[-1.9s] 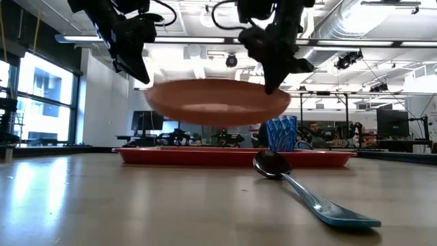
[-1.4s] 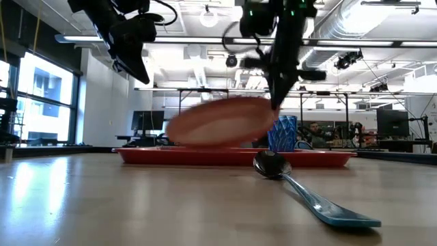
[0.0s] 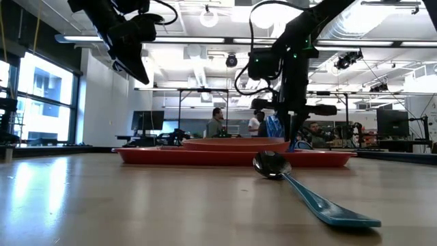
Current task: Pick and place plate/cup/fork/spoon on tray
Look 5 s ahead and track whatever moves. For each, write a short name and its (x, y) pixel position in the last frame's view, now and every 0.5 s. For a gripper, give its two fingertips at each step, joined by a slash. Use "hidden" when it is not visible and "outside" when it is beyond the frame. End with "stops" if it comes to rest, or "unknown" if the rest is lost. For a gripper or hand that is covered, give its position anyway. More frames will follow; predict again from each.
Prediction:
robot's left gripper: (148, 84)/(149, 83) (148, 84)/(149, 83) (148, 84)/(149, 83) (148, 84)/(149, 83) (151, 82)/(152, 81) (170, 68)/(172, 66) (169, 68)/(171, 66) (168, 69)/(170, 67) (168, 69)/(170, 67) (168, 69)/(170, 67) (177, 58)/(178, 56)
robot's right gripper: (288, 146)/(288, 146) (291, 146)/(292, 146) (289, 146)/(295, 147) (287, 133)/(293, 134) (277, 96)/(283, 97) (278, 87)/(282, 88) (269, 86)/(272, 88) (266, 100)/(270, 102) (267, 114)/(270, 115) (272, 116)/(275, 117) (269, 105)/(272, 106)

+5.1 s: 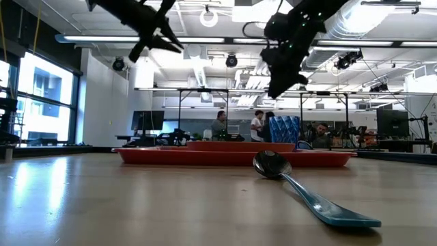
robot's left gripper: (181, 52)/(183, 50) (189, 16)/(191, 13) outside outside (233, 12)/(236, 9) (235, 56)/(239, 54) (227, 81)/(236, 78) (237, 99)/(257, 92) (253, 117)/(276, 109) (259, 146)/(286, 137) (266, 185)/(296, 176)
robot's right gripper: (269, 98)/(272, 100) (275, 65)/(278, 68) (283, 46)/(286, 49) (306, 58)/(310, 59) (328, 62)/(332, 63) (329, 63)/(333, 63) (329, 63)/(331, 63) stops

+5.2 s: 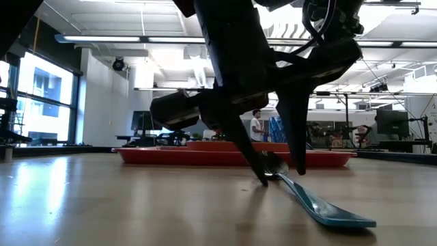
metal spoon with teal handle: (308, 191) (298, 191) (259, 185) (228, 174) (225, 143) (211, 110) (193, 90) (186, 100) (178, 126) (176, 134) (174, 142)
robot's left gripper: (260, 190)/(291, 182) (243, 202)/(262, 199) (227, 198)/(233, 198) (229, 192)/(229, 192) (232, 151)/(232, 151) (215, 117)/(215, 117) (193, 96)/(193, 96) (188, 102)/(188, 102) (180, 127)/(180, 127) (176, 139)/(176, 139) (172, 147)/(172, 147)

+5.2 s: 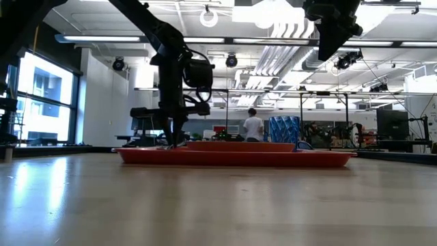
robot's left gripper: (173, 147)/(173, 147) (174, 150)/(175, 150) (172, 155)/(173, 155) (171, 155)/(173, 155) (170, 155)/(174, 155) (172, 147)/(175, 147) (180, 109)/(183, 108) (178, 40)/(180, 38) (146, 24)/(147, 21) (118, 48)/(116, 44) (113, 71)/(112, 68)
robot's right gripper: (321, 61)/(323, 62) (320, 61)/(324, 62) (320, 61)/(324, 62) (320, 61)/(324, 62) (320, 61)/(324, 62) (320, 61)/(323, 62) (320, 61)/(323, 62) (320, 61)/(323, 62) (315, 58)/(319, 60) (290, 47)/(294, 49) (283, 38)/(287, 42)

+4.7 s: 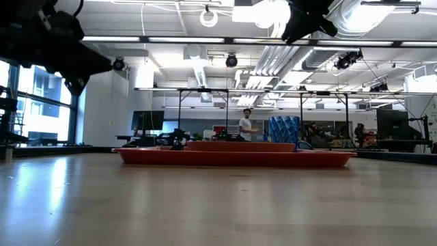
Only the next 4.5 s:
robot's left gripper: (113, 65)/(111, 62) (113, 74)/(112, 71) (114, 77)/(112, 75) stops
robot's right gripper: (283, 42)/(287, 45) (293, 24)/(296, 27) (327, 13)/(328, 18) (338, 57)/(338, 62) (341, 66)/(339, 72) (344, 69)/(341, 75) stops

